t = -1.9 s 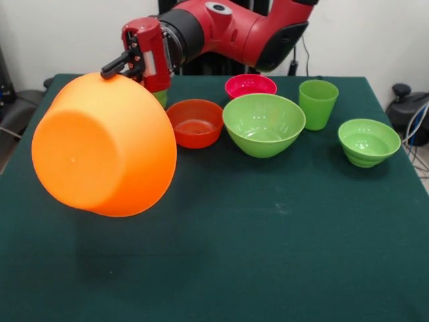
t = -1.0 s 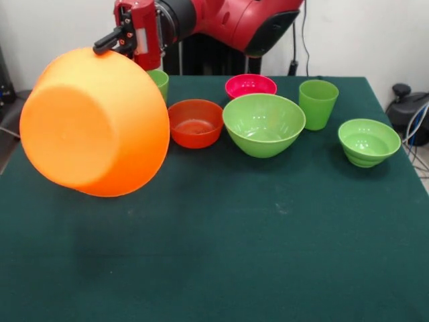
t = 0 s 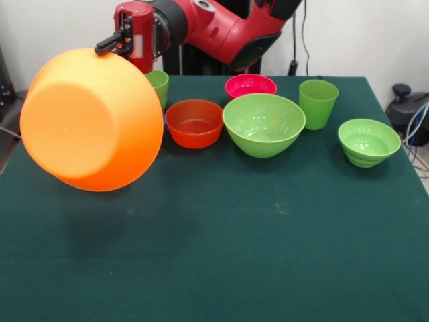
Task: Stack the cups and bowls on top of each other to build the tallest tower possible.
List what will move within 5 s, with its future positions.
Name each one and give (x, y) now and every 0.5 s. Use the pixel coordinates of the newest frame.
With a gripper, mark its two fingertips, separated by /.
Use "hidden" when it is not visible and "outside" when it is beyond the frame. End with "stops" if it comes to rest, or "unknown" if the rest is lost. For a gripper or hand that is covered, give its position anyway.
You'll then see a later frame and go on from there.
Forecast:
large orange bowl: (92, 119) (74, 111) (67, 123) (62, 131) (62, 129) (64, 127) (62, 123) (58, 119) (59, 117) (58, 120) (47, 122)
gripper: (101, 58)/(101, 58) (86, 51)/(86, 51) (77, 69)/(77, 69) (72, 81)/(72, 81) (72, 78)/(72, 78) (75, 72)/(75, 72) (72, 67)/(72, 67) (65, 58)/(65, 58) (69, 52)/(69, 52) (70, 55)/(70, 55) (63, 55)/(63, 55)

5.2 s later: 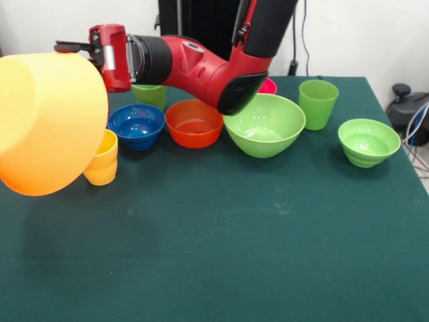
large orange bowl: (40, 121) (34, 131) (19, 138) (8, 138) (4, 144) (4, 153) (7, 164) (11, 168) (17, 166) (21, 162) (20, 159)
large green bowl: (264, 125) (264, 125) (264, 124) (263, 123) (263, 123) (264, 123) (266, 123) (269, 122) (274, 124) (278, 126) (278, 126)
gripper: (59, 55)/(59, 55) (56, 63)/(56, 63) (44, 74)/(44, 74) (36, 77)/(36, 77) (35, 86)/(35, 86) (34, 99)/(34, 99) (36, 112)/(36, 112) (40, 113)/(40, 113) (48, 107)/(48, 107) stops

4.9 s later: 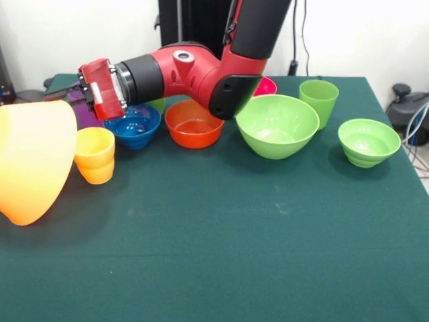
large orange bowl: (20, 159) (21, 159) (27, 162) (34, 164) (35, 167) (36, 170) (38, 172) (30, 168) (32, 172) (34, 178) (36, 189)
large green bowl: (278, 126) (278, 126) (278, 126) (278, 126) (278, 126) (278, 126) (278, 126) (273, 119) (272, 113) (272, 113) (276, 114)
gripper: (47, 105)/(47, 105) (48, 106)/(48, 106) (53, 107)/(53, 107) (59, 109)/(59, 109) (57, 111)/(57, 111) (54, 111)/(54, 111) (55, 116)/(55, 116) (49, 113)/(49, 113) (53, 113)/(53, 113) (51, 115)/(51, 115) (51, 129)/(51, 129)

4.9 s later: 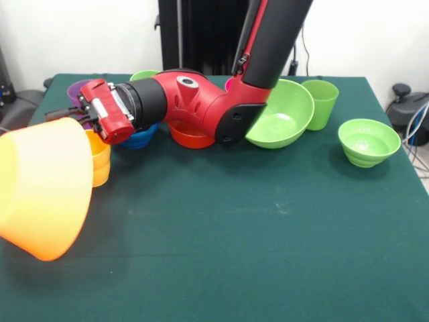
large orange bowl: (35, 186) (43, 200) (43, 200) (45, 201) (52, 205) (57, 213) (62, 217) (63, 221) (64, 222) (64, 222) (69, 225)
ribbed green cup: (318, 105) (318, 105) (318, 105) (318, 105) (318, 104) (319, 103) (339, 98) (343, 93) stops
gripper: (50, 119)/(50, 119) (53, 136)/(53, 136) (53, 137)/(53, 137) (53, 137)/(53, 137) (58, 137)/(58, 137) (60, 149)/(60, 149) (60, 151)/(60, 151) (60, 155)/(60, 155) (60, 157)/(60, 157) (61, 160)/(59, 156) (68, 178)/(54, 154)

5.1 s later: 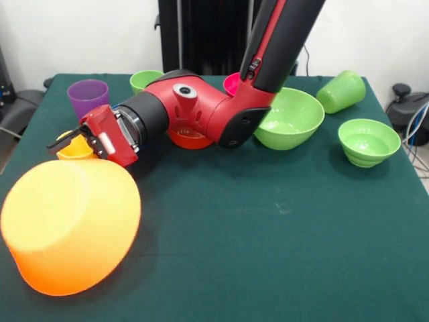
large orange bowl: (70, 225) (72, 227) (70, 221) (63, 203) stops
yellow cup: (80, 157) (74, 155) (59, 146) (53, 131) (49, 123) (34, 111) (34, 109) (42, 107) (45, 107) (47, 107) (49, 105)
blue bowl: (133, 123) (134, 118) (135, 105) (139, 100) (142, 100) (133, 104) stops
smooth green cup: (150, 93) (150, 93) (151, 91) (156, 87) (157, 86) hidden (158, 87) stops
gripper: (68, 180)/(54, 156) (68, 182)/(54, 158) (60, 183)/(47, 164) (44, 164)/(33, 147) (38, 155)/(26, 138) (23, 146)/(10, 128) (14, 138)/(1, 120) (32, 147)/(17, 130) (33, 146)/(19, 130) (37, 146)/(23, 129) (49, 138)/(35, 122)

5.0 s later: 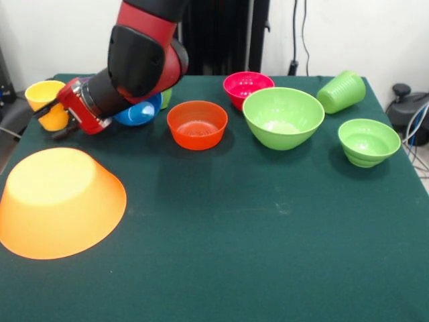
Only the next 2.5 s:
yellow cup: (49, 105) (55, 97) (60, 91) (65, 91) stops
blue bowl: (136, 104) (142, 103) (151, 105) stops
smooth green cup: (158, 87) (164, 86) (186, 74) (198, 75) (204, 76) (206, 76)
purple cup: (92, 99) (96, 93) (103, 88) stops
gripper: (52, 136)/(38, 120) (67, 128)/(53, 112) (82, 121)/(68, 105) (96, 114)/(82, 100) (100, 112)/(85, 98) (109, 107)/(92, 94)

